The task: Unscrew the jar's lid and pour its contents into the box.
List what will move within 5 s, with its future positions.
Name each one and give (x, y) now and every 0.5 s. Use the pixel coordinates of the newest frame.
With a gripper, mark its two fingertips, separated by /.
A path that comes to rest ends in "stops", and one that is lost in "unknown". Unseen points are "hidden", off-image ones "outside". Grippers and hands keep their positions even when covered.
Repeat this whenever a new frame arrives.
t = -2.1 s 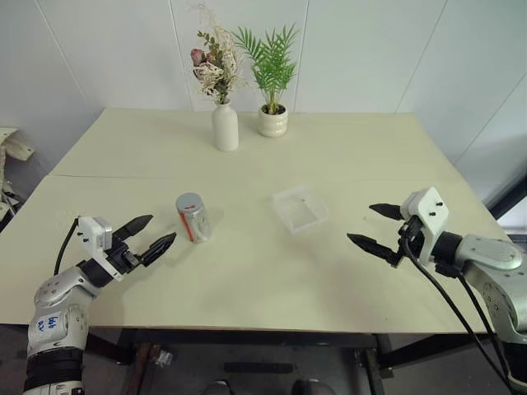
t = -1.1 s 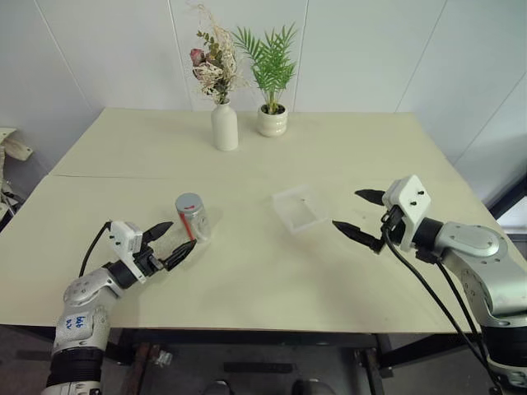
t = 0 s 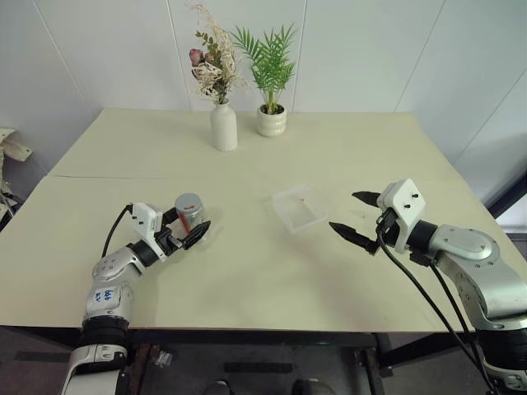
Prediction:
clear jar with silver wrapping: (194, 221) (194, 221) (194, 223) (214, 197) (240, 194) (259, 199) (267, 201) stops
gray lid with red mark: (189, 202) (189, 202) (191, 204) (208, 174) (236, 171) (256, 176) (266, 179) stops
left gripper: (186, 206)/(211, 221) (189, 201)/(213, 216) (193, 206)/(210, 216) (215, 180)/(230, 192) (244, 177)/(256, 193) (263, 181)/(274, 200) (271, 185)/(281, 205) stops
right gripper: (352, 194)/(329, 222) (352, 197)/(329, 225) (352, 195)/(329, 224) (339, 164)/(312, 192) (293, 144)/(262, 170) (274, 142)/(242, 167) (264, 153)/(233, 179) (266, 157)/(236, 184) (267, 161)/(238, 188) (266, 160)/(240, 183) (265, 162)/(244, 181)

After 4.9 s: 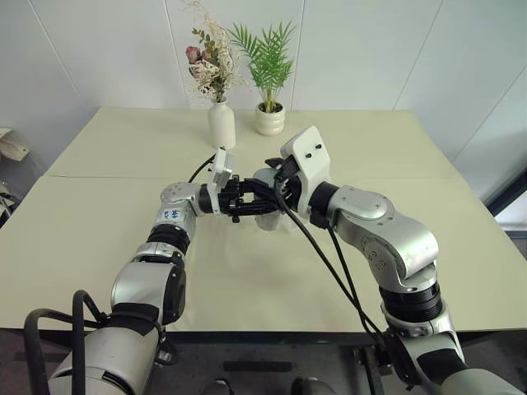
clear jar with silver wrapping: (268, 202) (274, 205) (281, 206) (283, 207) (284, 207) (286, 207) (283, 207) (280, 211) (279, 215) (278, 220) (276, 219)
gray lid with red mark: (267, 179) (275, 183) (282, 184) (284, 184) (286, 185) (287, 185) (285, 184) (281, 189) (279, 194) (278, 199) (277, 198)
left gripper: (272, 186)/(282, 206) (279, 189)/(289, 209) (285, 190)/(296, 210) (287, 191)/(298, 211) (289, 192)/(299, 211) (291, 193)/(301, 212) (288, 192)/(298, 211) (285, 196)/(295, 216) (284, 201)/(294, 221) (283, 205)/(293, 226) (282, 204)/(291, 225)
right gripper: (264, 161)/(243, 180) (270, 165)/(248, 184) (273, 165)/(252, 188) (273, 166)/(256, 195) (273, 167)/(260, 201) (273, 168)/(263, 208) (270, 167)/(261, 207) (265, 173)/(256, 213) (260, 178)/(249, 219) (257, 183)/(247, 225) (265, 173)/(257, 212)

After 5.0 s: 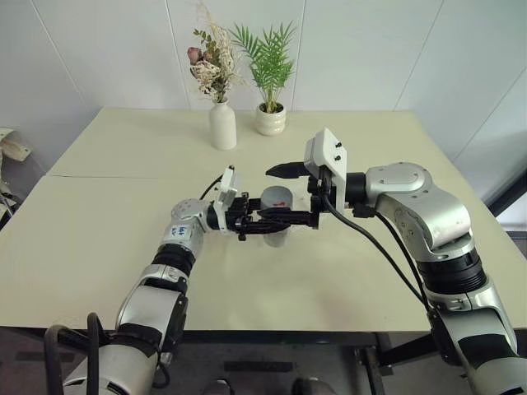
clear jar with silver wrapping: (276, 219) (277, 211) (279, 210) (281, 210) (279, 209) (278, 208) (277, 207) (274, 207) (270, 207) (277, 210) (282, 209)
gray lid with red mark: (277, 198) (277, 190) (280, 188) (283, 189) (280, 188) (278, 186) (278, 186) (275, 185) (270, 184) (277, 187) (283, 187)
left gripper: (282, 204)/(291, 225) (282, 196)/(291, 216) (284, 195)/(294, 215) (286, 196)/(297, 216) (284, 194)/(295, 215) (282, 193)/(293, 213) (282, 193)/(293, 213) (279, 192)/(290, 212) (275, 191)/(286, 211) (282, 195)/(292, 214) (287, 195)/(297, 215)
right gripper: (265, 173)/(257, 212) (270, 159)/(256, 197) (269, 162)/(254, 198) (267, 162)/(253, 198) (268, 163)/(255, 199) (271, 162)/(258, 198) (270, 163)/(259, 199) (279, 163)/(269, 199) (289, 157)/(277, 192) (268, 153)/(256, 190) (262, 160)/(250, 195)

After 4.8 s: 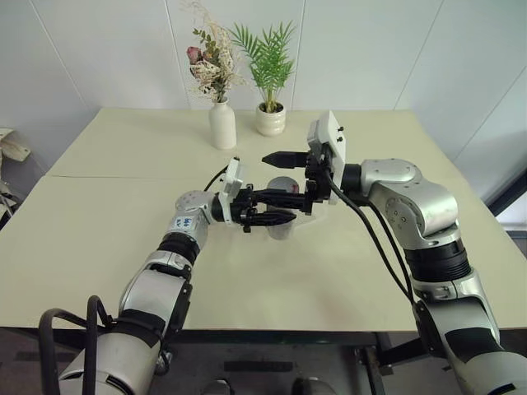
gray lid with red mark: (282, 188) (285, 185) (281, 184) (277, 184) stops
right gripper: (262, 160)/(249, 195) (263, 161)/(251, 195) (270, 162)/(259, 197) (277, 164)/(267, 198) (293, 160)/(281, 194) (299, 146)/(284, 181) (275, 141)/(261, 177) (261, 149)/(247, 183) (262, 159)/(246, 191) (266, 159)/(250, 192) (269, 160)/(255, 194)

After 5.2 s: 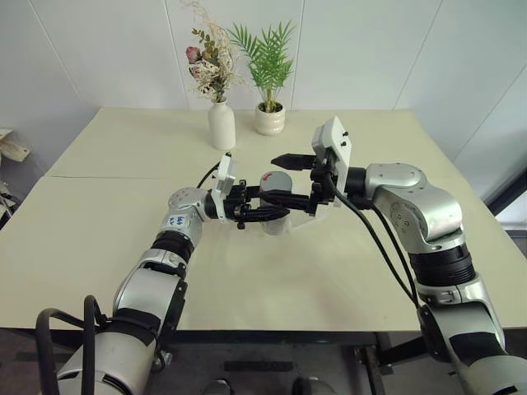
right gripper: (271, 161)/(257, 194) (274, 163)/(263, 196) (279, 165)/(267, 197) (284, 165)/(272, 198) (291, 164)/(279, 198) (305, 166)/(291, 199) (323, 155)/(306, 187) (324, 125)/(302, 157) (292, 128)/(268, 158) (276, 145)/(256, 177) (270, 156)/(251, 188)

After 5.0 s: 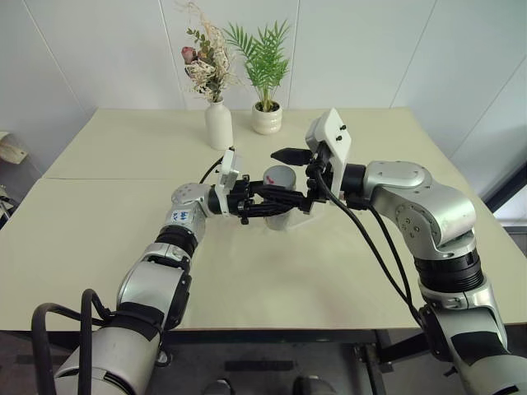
clear jar with silver wrapping: (278, 200) (278, 201) (278, 201) (278, 201) (277, 202) (277, 202) (277, 203) (271, 202) (256, 188) (249, 174) (249, 168)
gray lid with red mark: (279, 178) (279, 179) (279, 179) (278, 179) (278, 179) (278, 177) (279, 167) (310, 153) (357, 174) (363, 203) hidden
left gripper: (283, 186)/(294, 206) (283, 186)/(293, 206) (283, 187)/(293, 207) (282, 187)/(292, 207) (282, 188)/(292, 207) (282, 188)/(292, 207) (282, 189)/(292, 208) (276, 188)/(286, 208) (259, 174)/(271, 191) (250, 159)/(265, 176) (250, 152)/(266, 168)
right gripper: (270, 156)/(252, 188) (274, 155)/(257, 190) (274, 158)/(259, 193) (274, 160)/(259, 194) (273, 157)/(258, 191) (268, 163)/(258, 188) (268, 153)/(258, 179) (303, 140)/(290, 162) (351, 164)/(335, 178) (368, 202)/(352, 210) (384, 220)/(369, 225)

